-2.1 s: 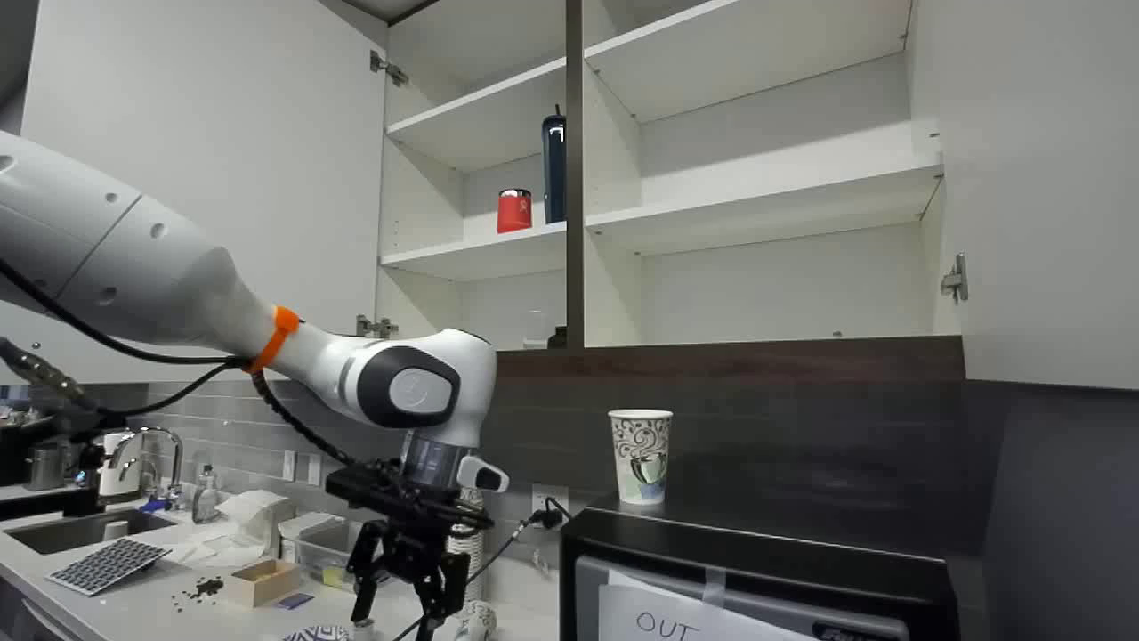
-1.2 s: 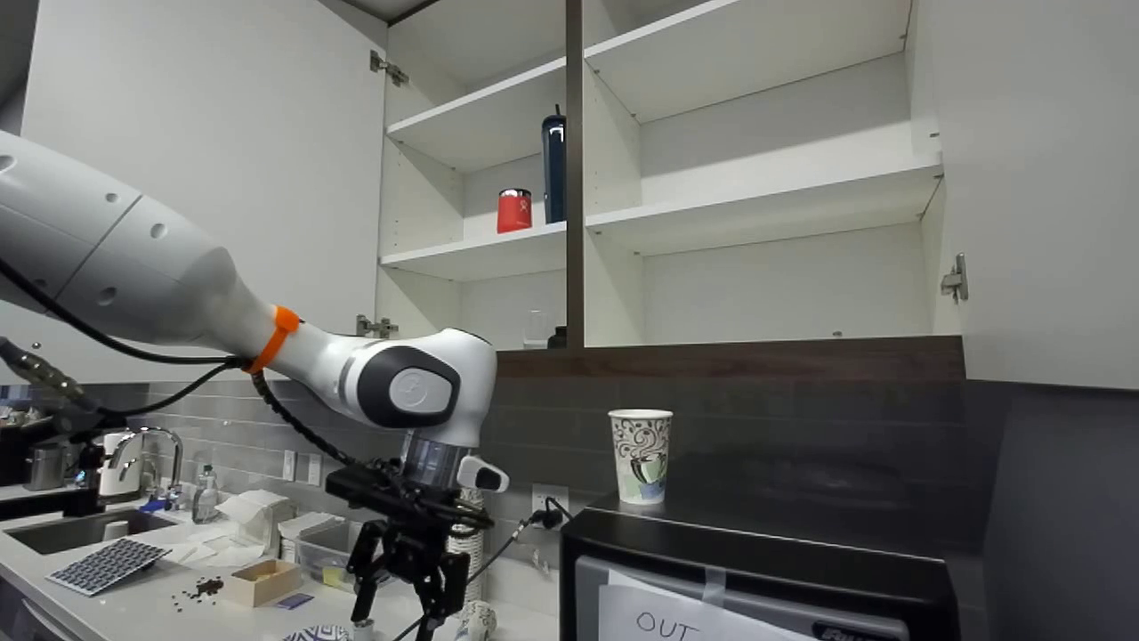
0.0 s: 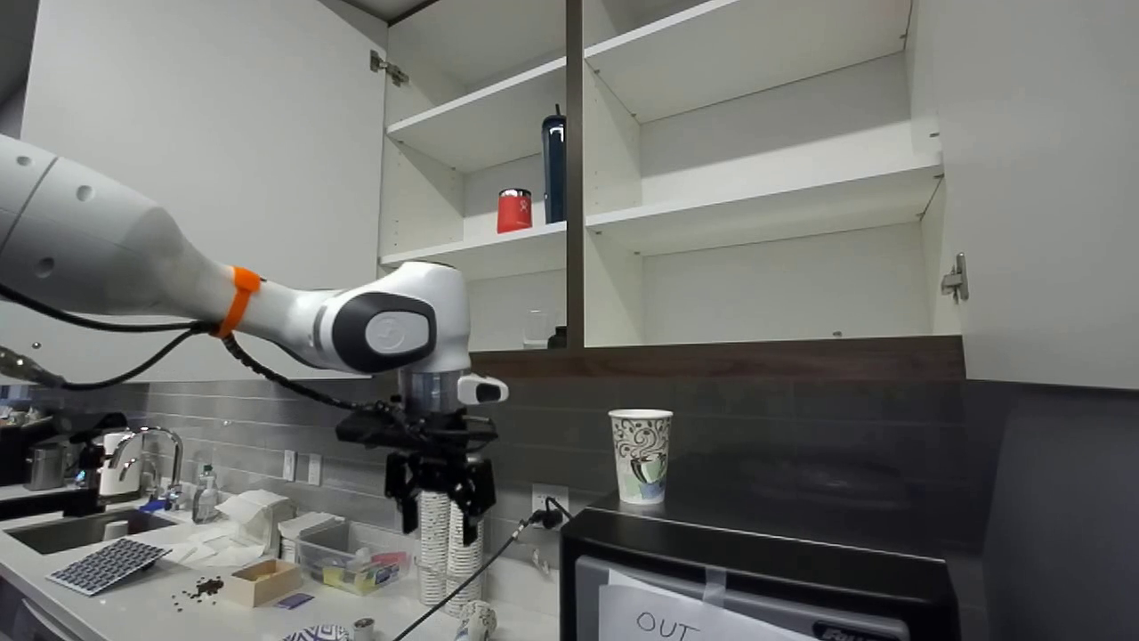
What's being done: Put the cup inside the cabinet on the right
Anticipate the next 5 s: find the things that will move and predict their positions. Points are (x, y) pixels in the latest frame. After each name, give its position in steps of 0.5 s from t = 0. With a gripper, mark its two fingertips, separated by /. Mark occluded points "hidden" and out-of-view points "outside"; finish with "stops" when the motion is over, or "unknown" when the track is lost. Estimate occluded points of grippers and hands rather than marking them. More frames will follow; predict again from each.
patterned paper cup: (641, 456) (641, 456) (641, 456) (641, 456) (641, 456) (641, 456) (641, 456) (641, 456) (641, 453) (642, 447) (641, 433)
gripper: (470, 546)/(413, 536) (513, 435)/(462, 439) (527, 414)/(482, 415) (580, 357)/(545, 358) (619, 344)/(587, 355) (618, 379)/(591, 386) (629, 397)/(611, 392) (651, 392)/(637, 385) (661, 408)/(649, 400) (659, 434)/(654, 429) (653, 411)/(653, 410)

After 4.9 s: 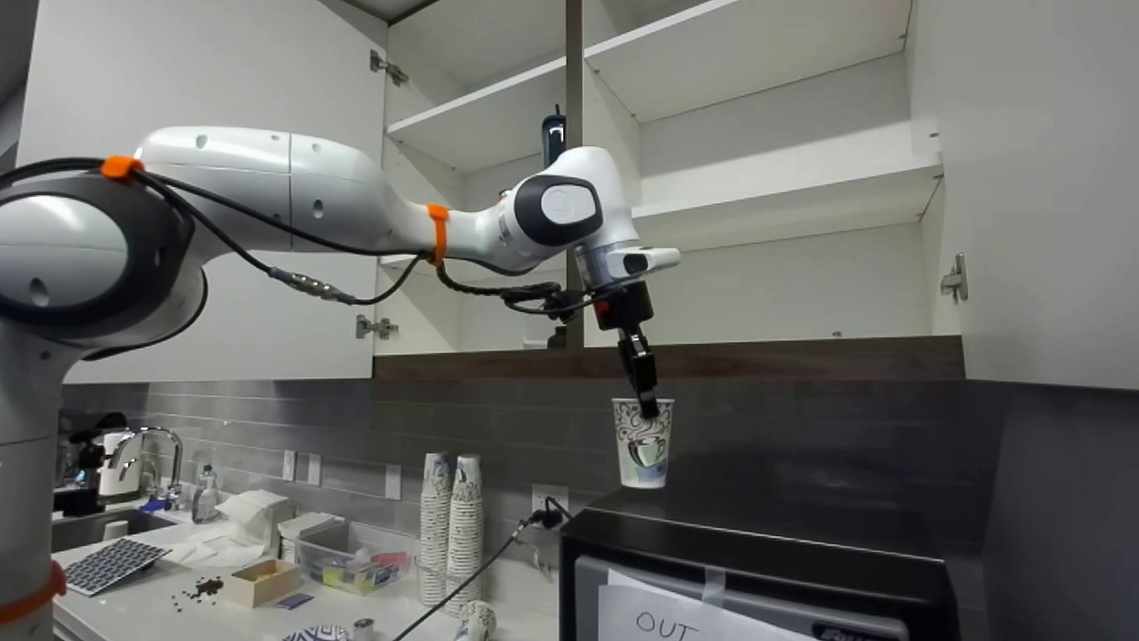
patterned paper cup: (643, 442) (632, 375) (609, 321) (613, 315) (626, 313) (638, 311) stops
gripper: (653, 416)/(653, 416) (641, 348)/(641, 348) (616, 297)/(616, 297) (622, 292)/(621, 291) (642, 289)/(642, 288) (649, 290)/(648, 290) (651, 292)/(650, 292) (654, 298)/(648, 294) (653, 292)/(643, 281) (649, 300)/(645, 283) (643, 301)/(648, 280)

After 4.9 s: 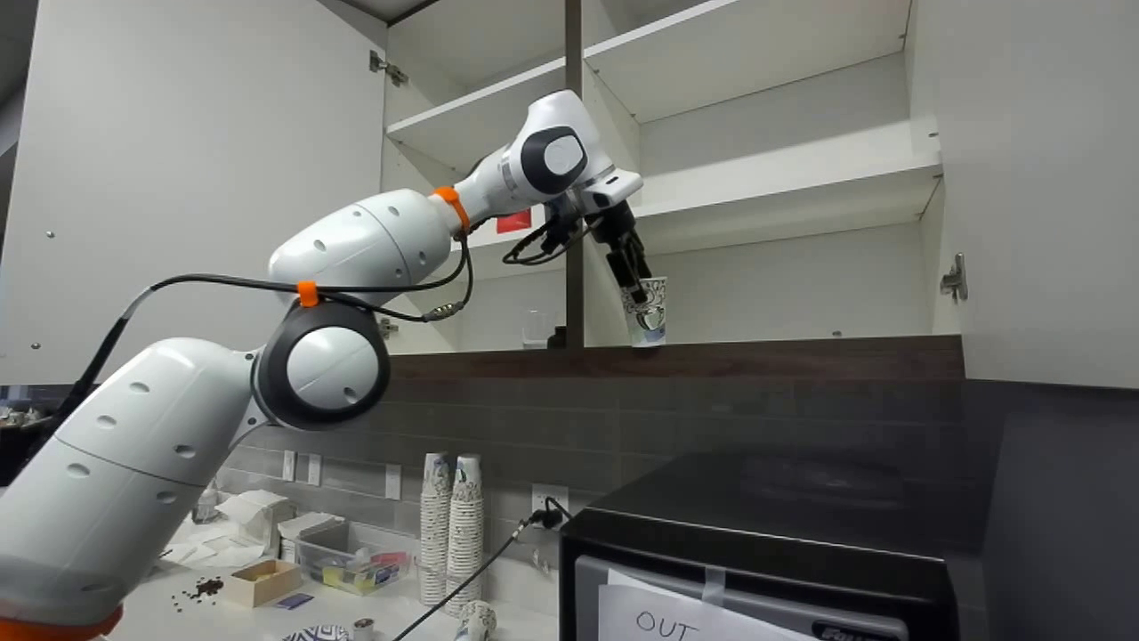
gripper: (644, 301)/(648, 280) (641, 297)/(649, 272) (645, 297)/(651, 270) (652, 296)/(657, 269) (659, 299)/(662, 274) (657, 309)/(661, 289) (657, 299)/(660, 280) (660, 271)/(657, 253) (672, 238)/(649, 230) (665, 226)/(624, 230) (657, 242)/(601, 247)

